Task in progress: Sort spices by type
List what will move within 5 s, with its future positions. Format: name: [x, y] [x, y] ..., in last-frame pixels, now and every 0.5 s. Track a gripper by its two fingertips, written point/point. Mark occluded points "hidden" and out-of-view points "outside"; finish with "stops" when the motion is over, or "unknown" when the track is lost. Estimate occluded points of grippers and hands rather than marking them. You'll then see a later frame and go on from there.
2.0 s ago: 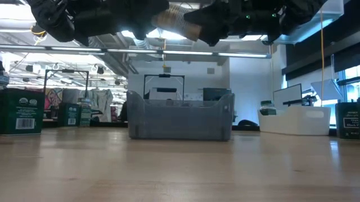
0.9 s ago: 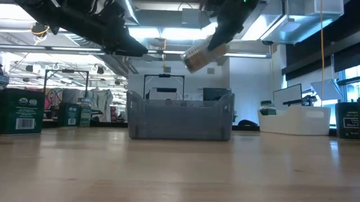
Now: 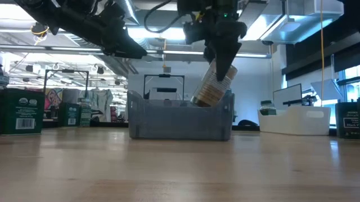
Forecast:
clear spice jar with tan label: [214, 85] [218, 97] [227, 102] [228, 102] [224, 104] [218, 107] stops
translucent gray bin: [181, 118] [187, 118] [201, 119] stops
robot's left gripper: [142, 57]/[146, 54] [142, 57]/[146, 54] [142, 57]/[146, 53] [142, 56]/[146, 53] [142, 57]/[146, 53] [141, 58]/[146, 54] [139, 63]/[144, 59] [152, 47]/[156, 42] [132, 50]/[138, 42] [50, 71]/[61, 74] [27, 97]/[36, 104]
robot's right gripper: [219, 81]/[215, 84] [221, 94]/[217, 95] [231, 96]/[225, 98] [233, 96]/[227, 98] [229, 96]/[223, 98] [234, 62]/[226, 71] [244, 48]/[235, 56] [228, 35]/[223, 39] [216, 17]/[215, 21] [219, 29]/[219, 32] [218, 27]/[219, 32]

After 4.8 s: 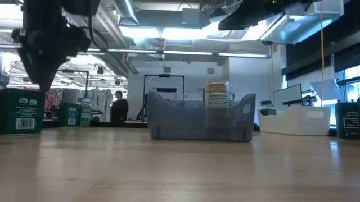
green spice tin: [20, 112] [21, 112] [71, 94] [128, 75] [163, 78] hidden hidden hidden hidden hidden hidden
robot's left gripper: [35, 84]/[44, 92] [25, 108]/[31, 112] [80, 92]/[80, 91] [158, 42]/[159, 41] [165, 75]/[166, 77] [167, 99]/[167, 101] [165, 113]/[165, 115] [159, 90]/[160, 91] [118, 63]/[122, 66] [87, 78]/[93, 83] [73, 90]/[80, 96]
robot's right gripper: [218, 26]/[218, 30] [218, 28]/[219, 32] [221, 34]/[221, 38] [219, 30]/[220, 33] [218, 30]/[219, 30] stops

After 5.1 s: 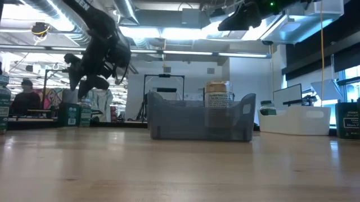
green spice tin: [69, 114] [69, 114] [69, 114] [70, 114] [71, 114] [72, 114] [72, 114] [74, 114] [101, 102] [145, 84] [159, 87]
robot's left gripper: [72, 90]/[79, 97] [71, 95]/[77, 103] [68, 103]/[73, 111] [71, 104]/[74, 113] [76, 103]/[78, 111] [78, 93]/[81, 99] [72, 98]/[75, 103] [68, 111]/[71, 115] [94, 107]/[95, 109] [150, 74]/[151, 75] [160, 94]/[159, 97]
robot's right gripper: [217, 29]/[219, 27] [217, 29]/[219, 27] [217, 28]/[219, 27] [217, 28]/[218, 26] [217, 28]/[218, 26] [217, 28]/[218, 26] [217, 28]/[218, 26] [216, 24]/[216, 23] stops

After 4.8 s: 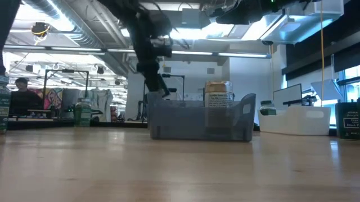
robot's left gripper: [157, 87]/[157, 89] [159, 104]/[158, 107] [160, 109]/[159, 112] [160, 91]/[159, 95] [131, 62]/[129, 62] [75, 64]/[70, 61] [21, 64]/[1, 58] outside [3, 85]/outside [5, 88]/outside outside

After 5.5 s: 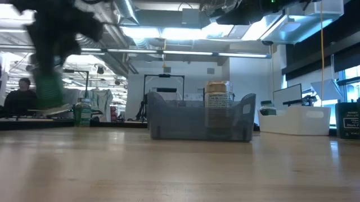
green-labelled spice bottle: [48, 86] [113, 80] [133, 102] [143, 110] [147, 113] [147, 113] [147, 113] [147, 113] [147, 113] [147, 113] [155, 100]
robot's left gripper: [55, 78]/[48, 74] [111, 76]/[111, 73] [132, 95]/[132, 95] [144, 104]/[143, 105] [146, 89]/[145, 89] [141, 82]/[143, 81] [131, 95]/[135, 95] stops
robot's right gripper: [216, 23]/[216, 23] [216, 23]/[216, 23] [216, 23]/[216, 23] [217, 25]/[217, 25] [217, 25]/[217, 25] [202, 37]/[203, 36] [169, 61]/[175, 63] [147, 83]/[157, 87] [139, 93]/[151, 97] [142, 97]/[150, 99] [145, 88]/[151, 89]

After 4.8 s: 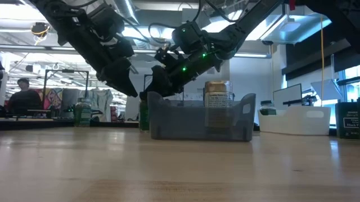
green-labelled spice bottle: [147, 113] [167, 80] [212, 63] [249, 74] [269, 96] [268, 103] [267, 108] [265, 112] [264, 115] stops
white plastic bin: [294, 120] [294, 120] [294, 120] [294, 120] [293, 120] [290, 120] [286, 120] [283, 120] [280, 120] stops
robot's right gripper: [142, 97]/[148, 98] [162, 66]/[167, 67] [206, 49]/[211, 48] [243, 69]/[248, 66] [261, 91]/[266, 87] [257, 99]/[262, 95] [258, 104]/[264, 100] [255, 103]/[262, 101] [255, 105]/[261, 105] [258, 109]/[268, 107] [253, 88]/[262, 89]

